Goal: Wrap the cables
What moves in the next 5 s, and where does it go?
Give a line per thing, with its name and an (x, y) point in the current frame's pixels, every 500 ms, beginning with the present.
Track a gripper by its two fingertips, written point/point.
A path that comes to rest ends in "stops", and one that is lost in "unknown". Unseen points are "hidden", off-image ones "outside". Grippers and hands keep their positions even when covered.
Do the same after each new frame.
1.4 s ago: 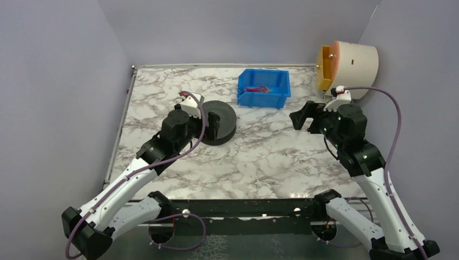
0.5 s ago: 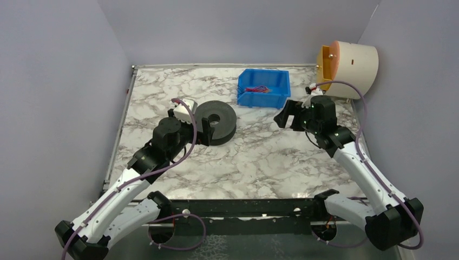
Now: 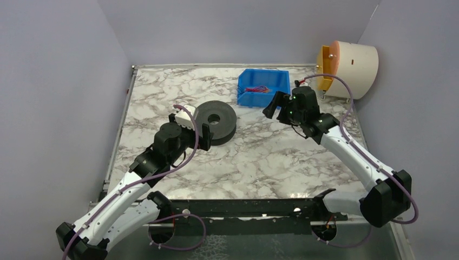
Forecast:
blue plastic bin: (264, 88) (264, 88) (264, 88) (263, 88) (262, 89) (257, 94) (262, 96) (268, 105) (269, 108) stops
red cable: (257, 90) hidden hidden (256, 91) (256, 91) (251, 99) (261, 105) (266, 116) stops
bundle of grey cables: (259, 90) hidden hidden hidden hidden (252, 100) (262, 103) (268, 114) stops
robot's right gripper: (264, 111)/(281, 116) (253, 95)/(269, 104) (249, 88)/(262, 101) (252, 87)/(262, 101) (258, 92)/(264, 102) (266, 99)/(267, 100) (276, 97)/(278, 98) (284, 105)/(286, 106) (281, 104)/(283, 104) (284, 104)/(288, 104) (283, 92)/(295, 94)

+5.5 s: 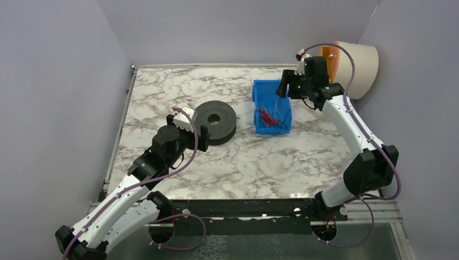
red cable: (269, 118) (269, 117) (269, 117) (269, 116) (270, 111) (272, 91) (271, 89) (260, 110) (256, 125) (256, 134) (253, 147)
robot's left gripper: (189, 124)/(210, 132) (189, 124)/(210, 132) (189, 124)/(210, 132) (189, 124)/(210, 132) (188, 124)/(210, 132) (188, 124)/(210, 132) (189, 124)/(210, 132) (198, 123)/(218, 133) (217, 126)/(230, 138) (231, 133)/(237, 141) (239, 135)/(242, 142)
robot's right gripper: (276, 93)/(288, 93) (271, 125)/(282, 124) (268, 122)/(276, 123) (269, 121)/(273, 122) (272, 113)/(272, 113) (280, 90)/(280, 90) (283, 89)/(283, 89) (272, 112)/(272, 112) (272, 123)/(272, 123) (274, 131)/(274, 131) (273, 143)/(273, 143)

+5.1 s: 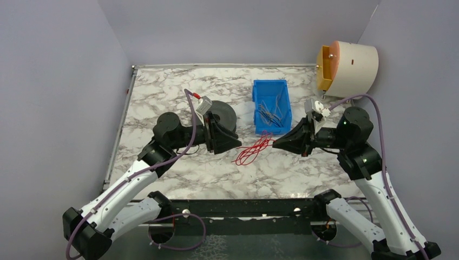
red cable: (252, 149) (252, 152) (252, 152) (251, 153) (250, 157) (250, 163) (250, 160) (249, 153) (250, 154) (249, 151) (251, 147)
robot's left gripper: (239, 137)/(242, 143) (242, 145)/(242, 150) (242, 150)/(242, 154) (242, 153)/(242, 153) (241, 152)/(241, 152) (241, 151)/(241, 151) (240, 148)/(240, 148) (240, 145)/(240, 145) (240, 145)/(240, 145) (235, 154)/(235, 154) (223, 162)/(223, 162)
robot's right gripper: (273, 143)/(273, 143) (273, 145)/(273, 145) (272, 144)/(272, 144) (271, 145)/(271, 145) (272, 153)/(271, 138) (272, 152)/(271, 136) (267, 156)/(265, 144) (259, 160)/(258, 153) (254, 151)/(254, 148) (258, 138)/(258, 138) (262, 137)/(264, 136)

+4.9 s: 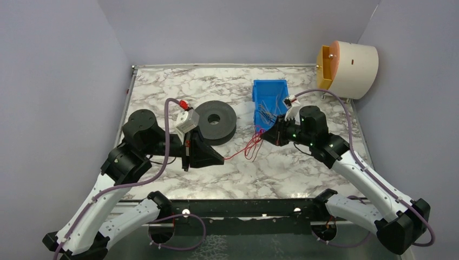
red cable: (251, 147) (250, 150) (242, 152) (198, 181) (214, 166) (226, 156) (221, 159) (219, 157) (222, 158) stops
robot's left gripper: (224, 163)/(224, 163) (214, 154)/(214, 154) (205, 141)/(205, 141) (186, 135)/(186, 135) (191, 131)/(191, 131) (202, 117)/(202, 117) (202, 114)/(202, 114) (202, 114)/(202, 114) (202, 114)/(202, 114) (195, 113)/(195, 113) (189, 111)/(189, 111)
robot's right gripper: (262, 135)/(263, 135) (265, 150)/(274, 148) (267, 155)/(276, 154) (273, 158)/(283, 159) (255, 154)/(261, 150) (250, 167)/(251, 158) (236, 177)/(237, 167) (223, 178)/(224, 168) (216, 174)/(217, 167) (226, 171)/(226, 171) (236, 173)/(236, 173)

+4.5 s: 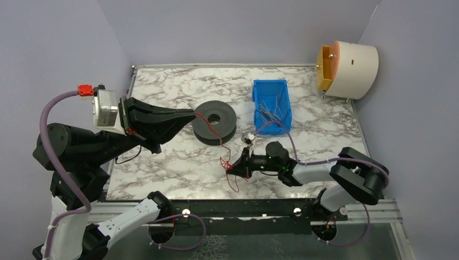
red cable: (225, 157) (224, 158) (222, 159) (222, 156) (221, 154) (221, 154) (224, 152) (230, 148) (247, 135) (266, 106) (234, 143)
robot's left gripper: (195, 113)/(195, 113) (189, 111)/(189, 111) (196, 110)/(196, 110) (207, 103)/(207, 103) (207, 101)/(207, 101) (208, 101)/(208, 101) (207, 98)/(207, 98) (201, 98)/(201, 98) (194, 118)/(194, 118) (196, 131)/(196, 131) (199, 142)/(199, 142)
robot's right gripper: (227, 171)/(227, 171) (236, 173)/(236, 173) (234, 170)/(237, 163) (236, 172)/(238, 159) (229, 173)/(229, 164) (223, 174)/(223, 165) (221, 174)/(220, 166) (236, 167)/(232, 156) (267, 138)/(265, 117) (290, 78)/(309, 56) outside

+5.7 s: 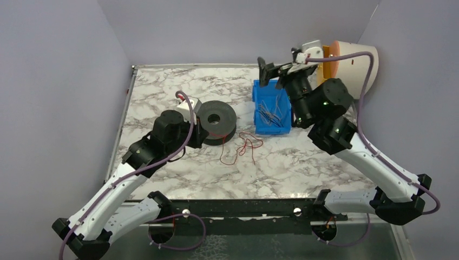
red cable: (240, 146) (234, 142) (229, 148) (223, 153) (218, 159) (222, 151) (228, 145) (241, 147) (245, 150) (248, 155) (248, 162)
robot's left gripper: (209, 133)/(209, 133) (205, 113)/(205, 113) (199, 109)/(199, 109) (194, 107)/(194, 107) (192, 105)/(192, 105) (192, 105)/(192, 105) (175, 115)/(175, 115) (150, 129)/(150, 129) (160, 133)/(160, 133) (210, 117)/(210, 117) (222, 123)/(222, 123)
robot's right gripper: (259, 58)/(290, 49) (249, 144)/(265, 129) (236, 166)/(245, 148) (225, 176)/(228, 159) (228, 179)/(232, 165) (227, 171)/(230, 166) (248, 143)/(248, 143) (305, 130)/(305, 130) (310, 135)/(318, 139) (285, 140)/(294, 142) (277, 139)/(282, 134)

